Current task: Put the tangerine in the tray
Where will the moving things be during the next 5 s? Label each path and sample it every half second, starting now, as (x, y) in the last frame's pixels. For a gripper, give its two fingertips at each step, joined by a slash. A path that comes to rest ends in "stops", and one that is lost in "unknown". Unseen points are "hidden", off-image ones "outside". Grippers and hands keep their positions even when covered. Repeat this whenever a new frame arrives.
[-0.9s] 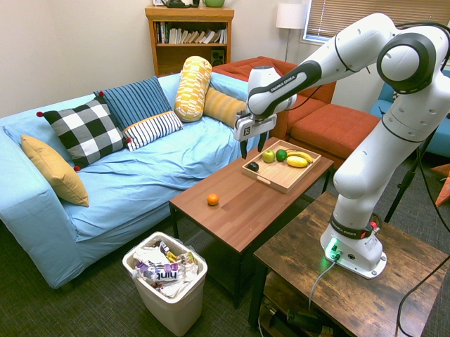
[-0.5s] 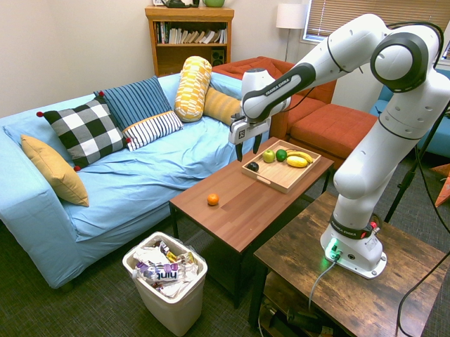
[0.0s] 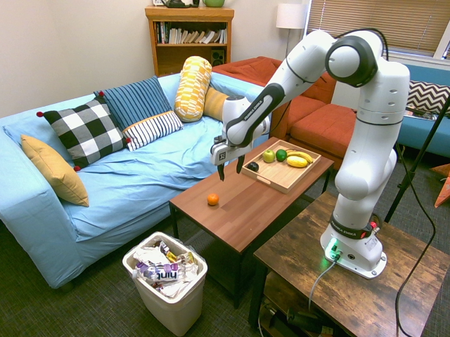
orange tangerine: (213, 199) (213, 199) (213, 199) (213, 199) (213, 199) (227, 163) (253, 157) (279, 161) (280, 168) (280, 172) (280, 172)
robot gripper: (222, 180)/(238, 173) (211, 195)/(227, 187) (206, 203)/(222, 195) (206, 205)/(220, 197) (209, 203)/(218, 197) (223, 166)/(232, 161) (248, 161)/(258, 157) (274, 163)/(284, 161) (275, 170)/(285, 168) (275, 174)/(285, 172) (274, 175)/(286, 172)

